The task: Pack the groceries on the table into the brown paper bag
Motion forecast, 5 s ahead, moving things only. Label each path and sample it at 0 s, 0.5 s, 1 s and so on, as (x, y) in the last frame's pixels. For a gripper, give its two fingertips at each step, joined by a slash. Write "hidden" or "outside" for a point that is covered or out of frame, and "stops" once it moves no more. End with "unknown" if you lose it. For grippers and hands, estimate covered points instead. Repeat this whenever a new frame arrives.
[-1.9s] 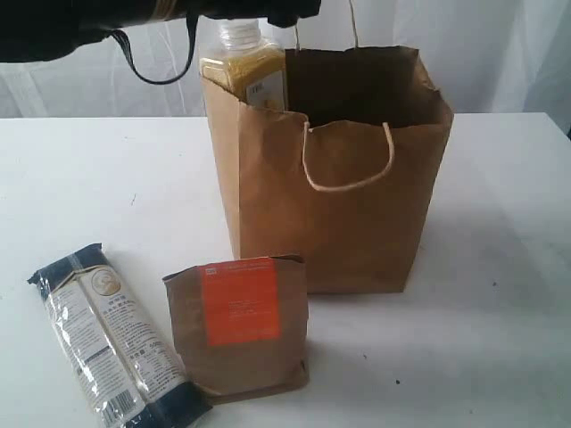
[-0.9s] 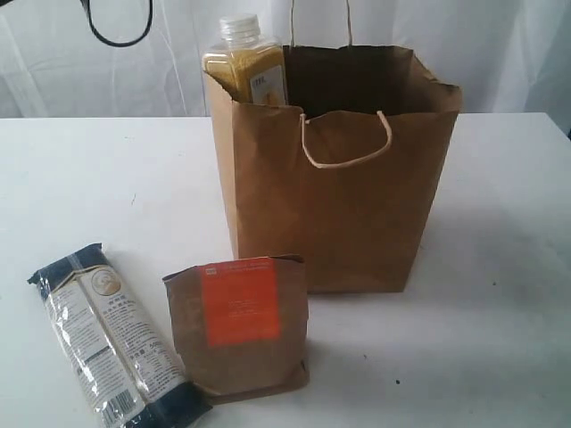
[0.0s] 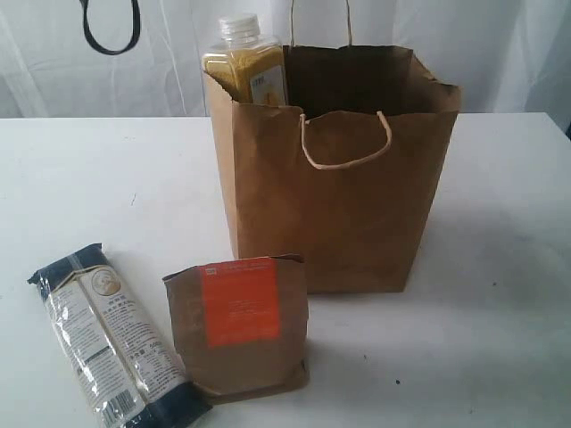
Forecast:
brown pouch with orange label: (239, 328) (239, 328) (239, 328) (239, 328) (239, 328) (239, 328) (239, 328) (239, 328) (238, 289) (333, 215) (403, 67)
robot's left gripper: outside outside (408, 141)/(423, 154) (369, 96)/(373, 98) outside (118, 167)/(125, 172) (181, 210)/(218, 288) (224, 239)/(259, 304) (237, 283)/(239, 288) (289, 82)/(293, 87) outside

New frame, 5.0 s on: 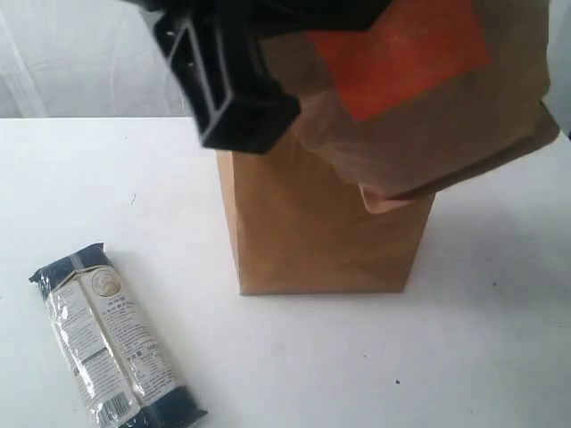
brown pouch with orange label: (403, 67) (473, 7) (377, 13) (377, 53) (378, 92) (379, 132) (361, 134) stops
robot's left gripper: outside outside outside outside (350, 33)/(353, 37) (352, 33)/(392, 71) (339, 3)/(385, 45) outside outside outside outside

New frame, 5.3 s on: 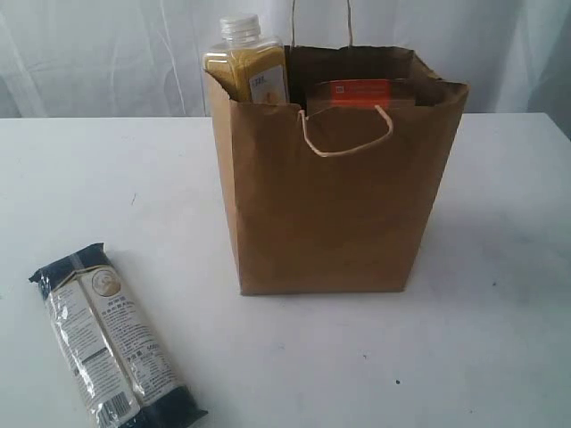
blue and white noodle packet: (115, 343) (115, 343) (115, 343) (115, 343) (115, 343) (115, 343) (115, 343) (116, 345) (105, 326) (75, 270) (59, 174)
robot's left gripper: outside outside/(52, 286) (67, 354)/(125, 348) (35, 305)/(111, 261) (60, 293)/(132, 253) (41, 309)/(119, 257) (54, 320)/(130, 273) (57, 313)/(132, 270) (67, 304)/(114, 283) (37, 198)/(78, 182) outside

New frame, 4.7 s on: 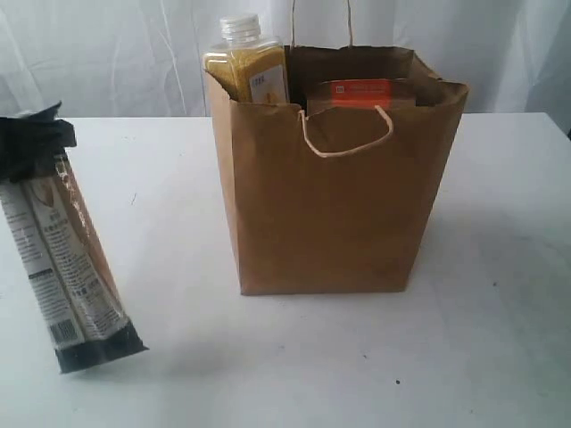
blue and white noodle packet: (63, 248) (57, 125) (69, 25) (157, 16) (243, 9) (319, 9) (324, 22) (339, 25) (343, 28) (351, 38) (337, 60)
robot's left gripper: (6, 164)/(49, 147) outside outside outside outside outside outside outside outside outside outside

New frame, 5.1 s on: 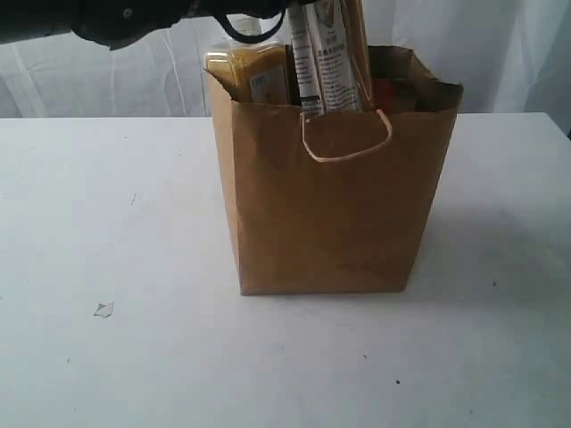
brown pouch with orange label: (361, 134) (361, 134) (360, 129) (358, 123) stops
blue and white noodle packet: (332, 64) (327, 100) stops
robot's left gripper: outside (301, 14)/(339, 0) (302, 16)/(340, 2) (251, 1)/outside outside outside outside outside (82, 219)/(86, 223) (28, 356)/(31, 360) (9, 382)/(12, 385)

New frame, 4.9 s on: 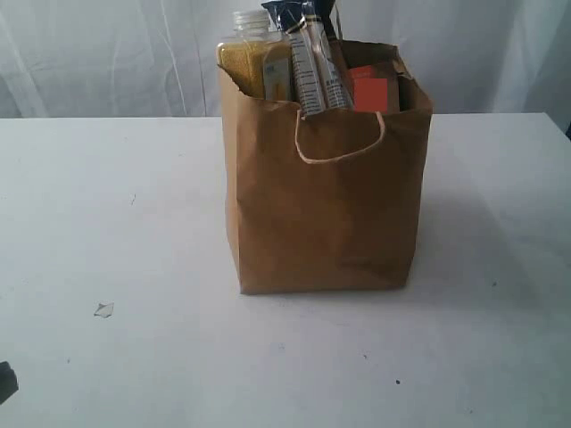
robot's left gripper: (7, 375)/(10, 379) (10, 386)/(13, 389) (12, 392)/(14, 396) outside/(3, 381) outside/(3, 381) outside/(3, 381) outside/(3, 381) outside outside stops

